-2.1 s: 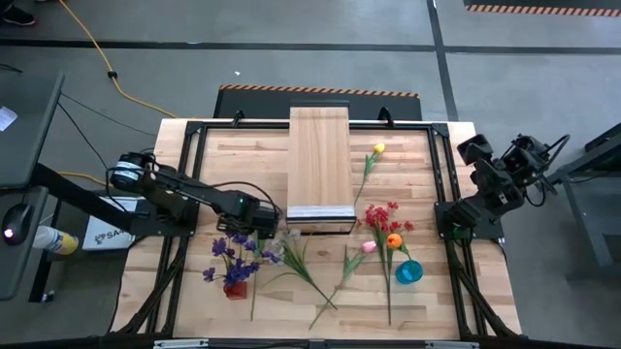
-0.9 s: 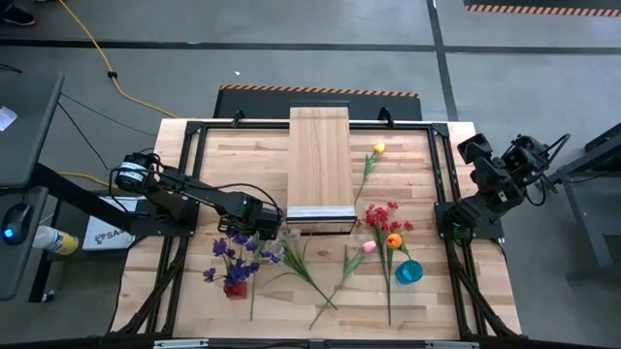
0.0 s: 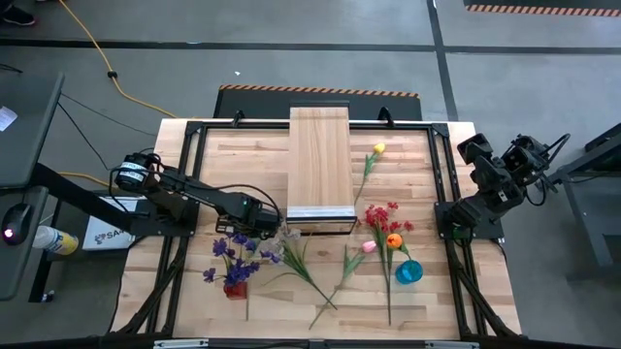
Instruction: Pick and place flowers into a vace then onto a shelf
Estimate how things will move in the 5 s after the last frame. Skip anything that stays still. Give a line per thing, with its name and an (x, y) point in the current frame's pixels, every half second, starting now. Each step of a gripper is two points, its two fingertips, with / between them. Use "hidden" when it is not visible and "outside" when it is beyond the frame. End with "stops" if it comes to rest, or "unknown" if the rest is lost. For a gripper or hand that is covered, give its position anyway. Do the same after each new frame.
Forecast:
red tulip: (251, 262) (249, 241) (248, 207) (247, 166) (260, 140) (293, 135) (325, 129) (339, 129) (342, 132) (343, 136) (343, 139)
robot's left gripper: (243, 231)/(247, 231) (246, 215)/(249, 215) (244, 185)/(247, 186) (247, 141)/(250, 142) (248, 111)/(250, 111) (284, 90)/(286, 91) (330, 105)/(332, 107) (342, 110)/(344, 112) (343, 112)/(345, 114) (344, 119)/(346, 121) (346, 126)/(348, 128)
robot's right gripper: (478, 158)/(470, 145) (475, 156)/(469, 144) (475, 157)/(468, 145) (473, 156)/(467, 145) (447, 159)/(445, 149) (435, 168)/(434, 158) (431, 173)/(429, 159) (429, 180)/(428, 162) (398, 180)/(401, 159) (363, 176)/(364, 155) (347, 180)/(344, 160)

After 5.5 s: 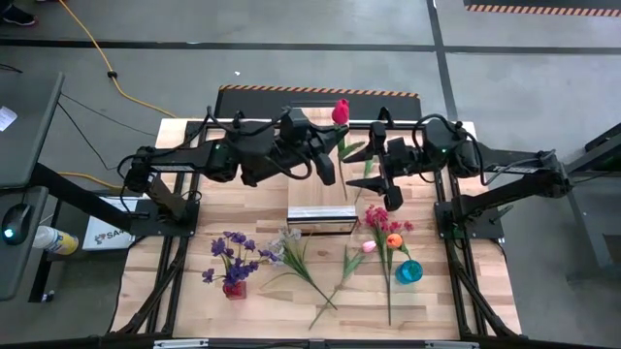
red tulip: (343, 142) (345, 142) (345, 142) (345, 143) (345, 143) (348, 145) (350, 147) (350, 147) (350, 145) (363, 144) (420, 147)
robot's left gripper: (347, 127)/(349, 129) (349, 128)/(351, 130) (348, 129)/(350, 131) (348, 128)/(350, 131) (350, 129)/(351, 131) (354, 133)/(356, 135) (353, 132)/(355, 134) (353, 132)/(355, 134) (353, 132)/(355, 135) (354, 135)/(359, 141) (348, 134)/(355, 144)
robot's right gripper: (347, 181)/(343, 162) (347, 174)/(343, 155) (347, 174)/(344, 155) (344, 173)/(341, 155) (344, 174)/(340, 157) (344, 174)/(341, 158) (344, 173)/(341, 162) (342, 166)/(341, 161) (342, 164)/(342, 163) (350, 154)/(350, 154) (383, 137)/(383, 137)

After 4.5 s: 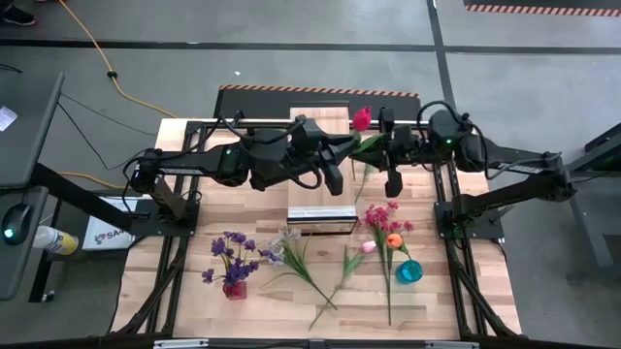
red tulip: (363, 144) (420, 147) (477, 150) (480, 176) (471, 189) (457, 190) (445, 189) (445, 196) (448, 200) (445, 201) (438, 201)
robot's left gripper: (354, 135)/(359, 141) (348, 134)/(355, 144) (335, 134)/(342, 144) (331, 139)/(337, 148) stops
robot's right gripper: (350, 154)/(350, 154) (383, 137)/(383, 137) (445, 169)/(445, 169) (472, 200)/(472, 200) (461, 206)/(461, 206) (447, 190)/(447, 190) (437, 197)/(437, 197) (437, 213)/(437, 213) (440, 220)/(440, 220) (440, 221)/(440, 221) (431, 218)/(431, 218)

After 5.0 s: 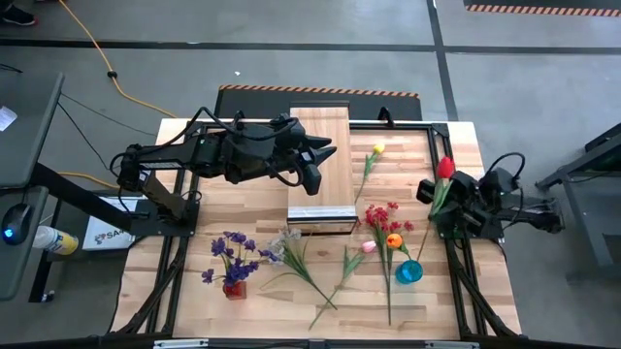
red tulip: (438, 201) (440, 207) (434, 212) (430, 216) (427, 220) (425, 224) (425, 224) (423, 224) (422, 227) (420, 230) (421, 233)
robot's right gripper: (431, 218)/(431, 218) (434, 227)/(434, 227) (428, 229)/(428, 229) (423, 231)/(423, 231) (420, 234)/(420, 234) (420, 237)/(420, 237) (421, 238)/(420, 238) (420, 238)/(420, 238) (421, 240)/(414, 235) (423, 243)/(413, 237) (425, 246)/(416, 241)

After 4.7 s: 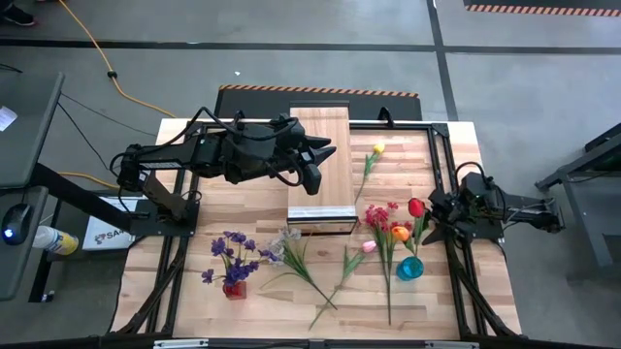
red tulip: (418, 231) (422, 235) (430, 238) (433, 239) (434, 239) (431, 235) (431, 234) (433, 233) (436, 235) stops
robot's left gripper: (330, 140)/(336, 149) (329, 141)/(335, 150) (329, 146)/(335, 155) (329, 146)/(335, 155) (330, 148)/(336, 157) stops
robot's right gripper: (422, 243)/(412, 237) (427, 245)/(417, 240) (435, 245)/(424, 241) (439, 248)/(427, 244) (439, 249)/(428, 244) (435, 244)/(423, 238) (435, 242)/(423, 237) (441, 234)/(429, 227) (438, 231)/(426, 225) (446, 231)/(433, 225) (449, 229)/(436, 223)

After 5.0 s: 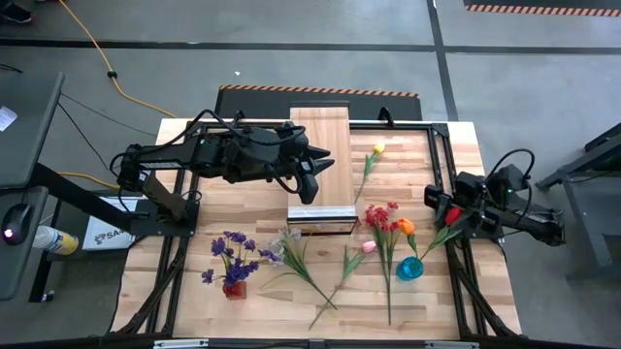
robot's left gripper: (329, 152)/(334, 162) (329, 152)/(334, 162) (329, 152)/(334, 162) (329, 152)/(334, 162) (324, 150)/(329, 159) (316, 139)/(323, 148) (307, 130)/(314, 139) (298, 120)/(306, 129) (285, 119)/(293, 127) (277, 118)/(286, 127) (273, 118)/(282, 127)
robot's right gripper: (449, 229)/(436, 223) (458, 228)/(444, 222) (492, 225)/(477, 216) (501, 188)/(491, 172) (503, 114)/(510, 97) (504, 92)/(515, 80) (454, 73)/(467, 65) (439, 61)/(451, 56) (404, 67)/(412, 65) (390, 99)/(397, 99) (388, 126)/(396, 126)

